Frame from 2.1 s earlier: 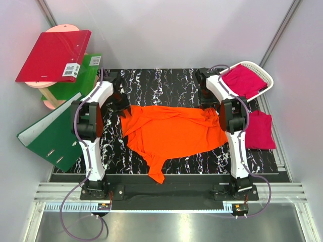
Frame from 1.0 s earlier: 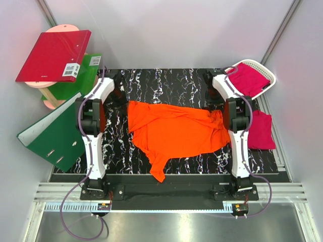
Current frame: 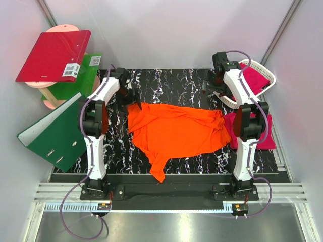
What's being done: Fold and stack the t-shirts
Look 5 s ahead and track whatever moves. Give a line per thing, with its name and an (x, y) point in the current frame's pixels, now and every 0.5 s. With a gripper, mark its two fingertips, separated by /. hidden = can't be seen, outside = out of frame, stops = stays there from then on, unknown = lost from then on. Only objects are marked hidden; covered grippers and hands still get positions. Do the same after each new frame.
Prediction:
orange t-shirt: (175, 133) (174, 132) (174, 131) (164, 126) (161, 124) (161, 124) (161, 124) (162, 124) (172, 118) stops
robot's left gripper: (128, 113)/(141, 109) (126, 118)/(139, 114) (132, 113)/(132, 113) (118, 104)/(122, 102) (125, 107)/(140, 103) (123, 113)/(139, 110) (122, 112)/(139, 109) (123, 116)/(139, 113) (123, 116)/(140, 113) (124, 118)/(140, 114) (131, 135)/(148, 133)
robot's right gripper: (205, 93)/(219, 96) (205, 96)/(219, 99) (205, 97)/(220, 100) (205, 101)/(220, 103) (199, 109)/(211, 112) (197, 106)/(207, 109) (198, 106)/(202, 108) (201, 104)/(201, 104) (209, 90)/(209, 90) (206, 88)/(219, 90) (209, 93)/(223, 95)

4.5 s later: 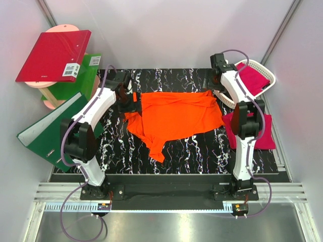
robot's left gripper: (127, 118)/(141, 115) (131, 138)/(147, 135) (141, 140)/(141, 140) (136, 141)/(136, 141) (122, 142)/(138, 136) (136, 139)/(136, 138) (129, 137)/(129, 137) (119, 136)/(122, 136) (119, 132)/(127, 129) (135, 123)/(138, 122) (132, 124)/(145, 120)
robot's right gripper: (207, 89)/(219, 92) (209, 94)/(222, 97) (206, 99)/(219, 101) (203, 100)/(216, 103) (199, 104)/(211, 107) (199, 104)/(211, 107) (197, 106)/(208, 109) (197, 108)/(208, 111) (197, 108)/(207, 111) (205, 100)/(216, 102) (203, 99)/(214, 100)

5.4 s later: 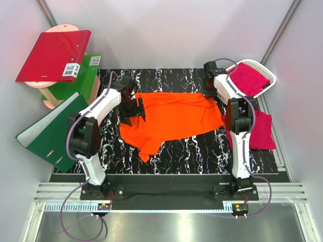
robot's left gripper: (132, 125)/(145, 121) (133, 124)/(146, 120) (133, 120)/(149, 115) (135, 110)/(150, 105) (133, 111)/(148, 106) (132, 113)/(148, 109) (132, 114)/(147, 109) (132, 116)/(147, 112) (146, 120)/(146, 120) (136, 121)/(136, 121) (124, 125)/(124, 125)
robot's right gripper: (207, 99)/(207, 99) (215, 103)/(215, 103) (206, 116)/(219, 117) (207, 106)/(220, 107) (213, 103)/(213, 103) (212, 92)/(212, 92) (212, 94)/(212, 94) (201, 86)/(212, 87) (229, 54)/(243, 58) (227, 67)/(241, 70) (227, 67)/(241, 70)

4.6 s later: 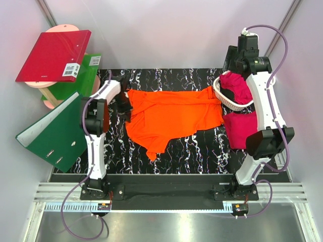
orange t-shirt: (171, 116) (171, 116) (171, 116) (170, 117) (167, 117) (164, 118) (157, 120) (156, 120) (156, 120) (157, 120) (158, 117)
robot's left gripper: (130, 121)/(130, 121) (123, 125)/(123, 125) (125, 110)/(125, 110) (135, 123)/(135, 123) (135, 128)/(135, 128) (120, 124)/(120, 124) (114, 121)/(129, 122) (121, 106)/(139, 107) (116, 99)/(135, 97) (118, 100)/(136, 99) (119, 100)/(138, 98)
robot's right gripper: (227, 67)/(241, 70) (226, 67)/(241, 70) (223, 73)/(237, 75) (222, 73)/(236, 76) (220, 73)/(234, 76) (219, 75)/(232, 77) (216, 79)/(230, 82) (202, 98)/(213, 102) (195, 91)/(205, 94) (195, 98)/(200, 99) (199, 96)/(199, 96)

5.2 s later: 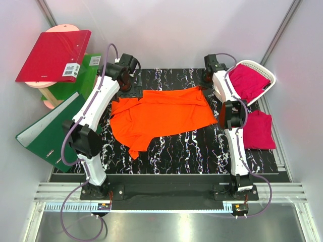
orange t-shirt: (159, 115) (162, 112) (163, 110) stops
robot's left gripper: (119, 101)/(138, 99) (120, 105)/(138, 103) (128, 129)/(145, 127) (130, 148)/(146, 141) (132, 148)/(147, 140) (134, 146)/(149, 137) (132, 150)/(146, 142) (147, 153)/(147, 153) (139, 149)/(139, 149) (132, 138)/(132, 138) (132, 139)/(132, 139)
robot's right gripper: (200, 90)/(200, 90) (196, 78)/(208, 82) (202, 78)/(217, 83) (221, 115)/(231, 124) (215, 106)/(221, 115) (206, 110)/(213, 118) (203, 111)/(206, 113) (204, 111)/(206, 112) (204, 106)/(206, 108) (204, 101)/(214, 108) (211, 109)/(222, 116)

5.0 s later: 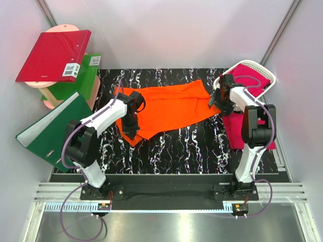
orange t-shirt: (162, 108) (161, 107) (160, 105) (159, 104) (159, 103) (158, 102) stops
robot's left gripper: (132, 139)/(132, 139) (132, 138)/(132, 138) (128, 127)/(128, 127) (130, 107)/(130, 107) (123, 104)/(123, 104) (122, 98)/(122, 98) (123, 97)/(123, 97) (118, 94)/(118, 94) (110, 97)/(125, 92) (127, 99)/(134, 98) (121, 111)/(127, 110)
robot's right gripper: (211, 109)/(223, 115) (210, 111)/(211, 112) (210, 111)/(210, 111) (210, 98)/(210, 98) (207, 99)/(207, 99) (203, 92)/(204, 93) (195, 88)/(208, 94) (203, 81)/(216, 89) (203, 88)/(217, 95) (200, 93)/(214, 100) (195, 95)/(207, 101)

